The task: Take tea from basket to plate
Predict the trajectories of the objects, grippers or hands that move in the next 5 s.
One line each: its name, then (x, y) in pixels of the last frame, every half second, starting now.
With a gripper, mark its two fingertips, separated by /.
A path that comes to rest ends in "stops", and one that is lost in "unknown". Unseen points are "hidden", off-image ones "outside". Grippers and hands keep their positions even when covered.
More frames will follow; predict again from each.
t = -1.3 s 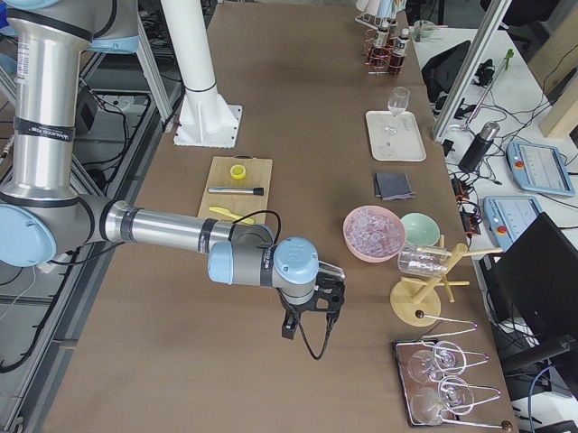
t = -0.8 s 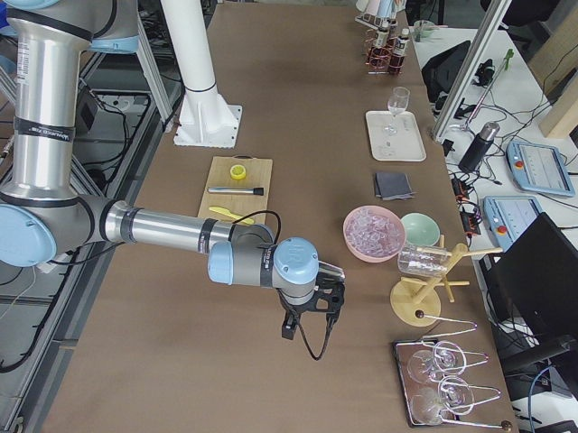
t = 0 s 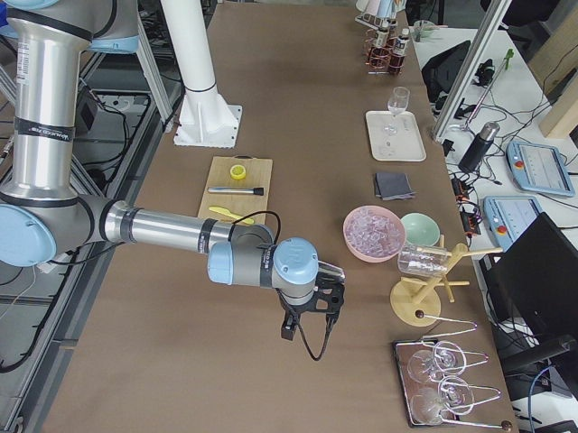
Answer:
robot's right gripper: (301, 297)/(292, 330) (301, 298)/(291, 330) (301, 298)/(291, 330) (299, 299)/(289, 331) (296, 303)/(286, 335) (304, 288)/(296, 320) (304, 288)/(295, 321) (308, 278)/(300, 310) (312, 256)/(306, 286) (317, 232)/(311, 261) (324, 211)/(317, 237)

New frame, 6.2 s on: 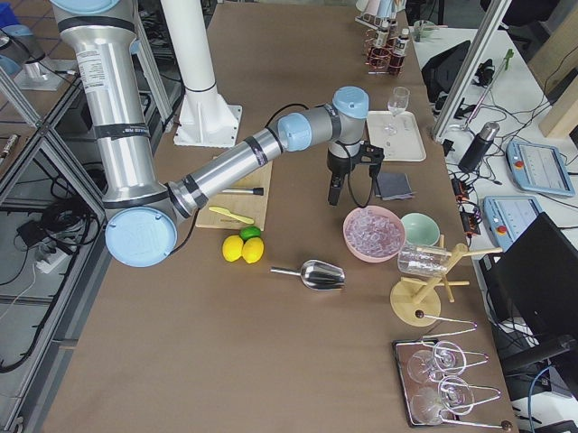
tea bottle with white cap: (398, 52) (398, 52) (398, 52) (399, 52) (399, 51) (397, 43) (382, 40) (360, 52) (340, 77) (319, 102) (310, 114)
copper wire bottle basket: (384, 49) (384, 49) (384, 49) (384, 49) (384, 47) (383, 40) (368, 36) (347, 47) (326, 70) (306, 92) (296, 104)
robot's left gripper: outside outside outside outside/(390, 3) (400, 2)/(396, 3) outside outside outside (338, 13)/(333, 13) (313, 45)/(307, 45) (298, 64)/(293, 64)
robot's right gripper: (337, 183)/(332, 205) (340, 178)/(334, 199) (339, 177)/(332, 198) (339, 176)/(332, 198) (339, 178)/(332, 199) (339, 180)/(332, 201) (339, 180)/(331, 202) (338, 183)/(330, 204) (337, 184)/(329, 206) (336, 186)/(329, 207) (338, 198)/(328, 219)

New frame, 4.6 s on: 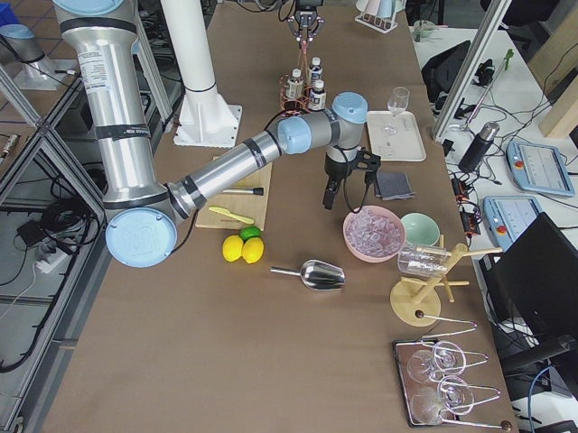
tea bottle with white cap: (316, 106) (309, 115) (302, 125) (299, 128) (298, 130) (299, 129) (299, 129) (299, 129) (299, 129) (299, 125) (299, 121)
copper wire bottle basket: (303, 96) (295, 106) (287, 116) (286, 120) stops
robot's left gripper: (309, 48)/(304, 48) (298, 65)/(292, 65) (296, 72)/(290, 71) stops
robot's right gripper: (336, 186)/(329, 207) (338, 200)/(328, 221) (331, 196)/(324, 215) (331, 152)/(321, 169) (319, 121)/(310, 140) (320, 101)/(307, 118) (311, 95)/(300, 111) (310, 95)/(300, 110) (310, 99)/(301, 111) (306, 99)/(300, 108) (307, 97)/(302, 103)

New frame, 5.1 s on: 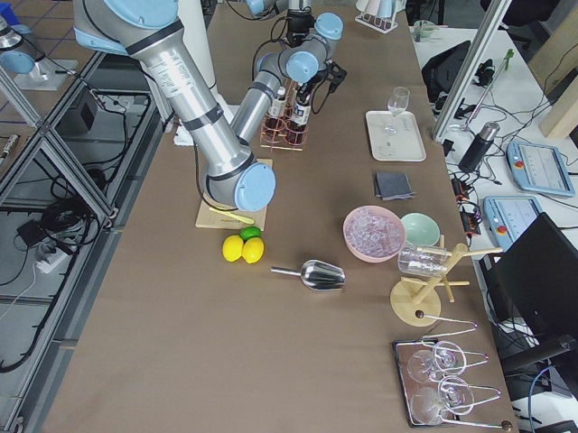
tea bottle with white cap: (299, 120) (303, 108) (334, 107) (368, 107) (387, 119) (395, 126) (396, 127) (396, 127) (395, 132) stops
copper wire bottle basket: (285, 120) (286, 120) (296, 113) (306, 106) (314, 92) (339, 64) (348, 49) (356, 35) (368, 29) (373, 33) (376, 39)
robot's left gripper: (300, 71)/(294, 71) (299, 71)/(294, 71) (302, 66)/(296, 66) (307, 54)/(302, 54) (323, 37)/(318, 37) (344, 12)/(338, 13) outside outside outside outside outside
robot's right gripper: (307, 95)/(303, 101) (315, 79)/(310, 86) (333, 66)/(328, 74) (374, 72)/(370, 79) (394, 89)/(391, 97) (400, 98)/(398, 106) (400, 100)/(399, 108) (400, 101)/(399, 109) (399, 101)/(398, 111) (392, 95)/(393, 115) (381, 124)/(387, 144)

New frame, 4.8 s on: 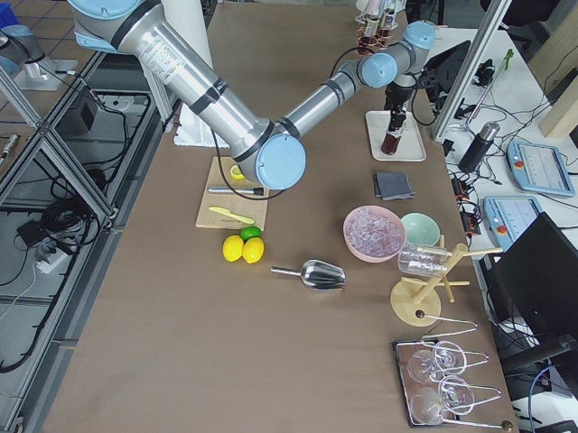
copper wire bottle basket: (376, 36) (376, 45) (379, 48) stops
robot's left gripper: outside outside (394, 0)/(389, 2) (395, 1)/(390, 2) outside/(388, 2) outside/(383, 0) outside/(384, 1) outside outside outside outside
robot's right gripper: (386, 109)/(391, 129) (353, 178)/(360, 202) (317, 249)/(322, 279) (292, 276)/(292, 309) (291, 282)/(291, 315) (295, 287)/(295, 321) (306, 290)/(300, 324) (301, 291)/(293, 325) (295, 293)/(289, 327) (290, 294)/(286, 328) (290, 292)/(286, 326)

